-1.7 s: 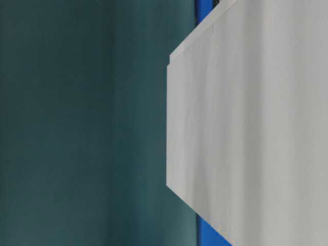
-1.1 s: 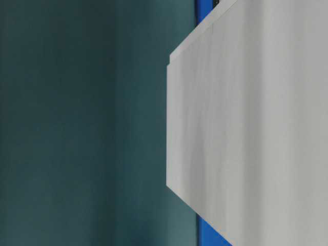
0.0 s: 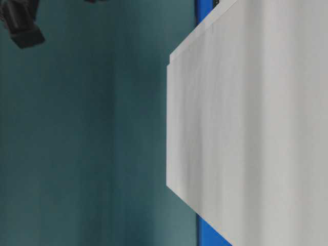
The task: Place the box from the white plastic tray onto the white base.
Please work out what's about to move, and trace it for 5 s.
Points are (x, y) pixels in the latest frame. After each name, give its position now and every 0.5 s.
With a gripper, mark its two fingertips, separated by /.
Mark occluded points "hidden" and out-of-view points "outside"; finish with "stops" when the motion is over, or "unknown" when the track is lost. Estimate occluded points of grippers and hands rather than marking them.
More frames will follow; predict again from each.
small black Dynamixel box: (231, 11) (231, 11) (231, 11) (231, 11) (230, 11) (180, 15) (129, 18) (80, 22) (115, 42) (149, 62) (160, 66)
black robot gripper: outside outside (211, 9)/(201, 15) (228, 8)/(218, 16) (232, 6)/(224, 14) (183, 8)/(177, 17) (133, 9)/(129, 19) (85, 11)/(84, 22) (120, 34)/(117, 43) (155, 58)/(151, 63) (167, 64)/(162, 69)

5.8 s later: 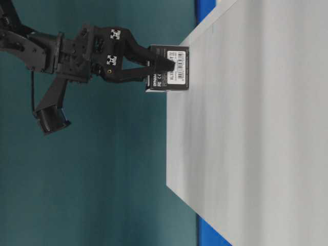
black robot gripper: (175, 66)/(170, 70) (176, 64)/(169, 70) (179, 64)/(166, 72) (167, 69)/(153, 75) (101, 73)/(91, 76) outside outside outside outside outside outside

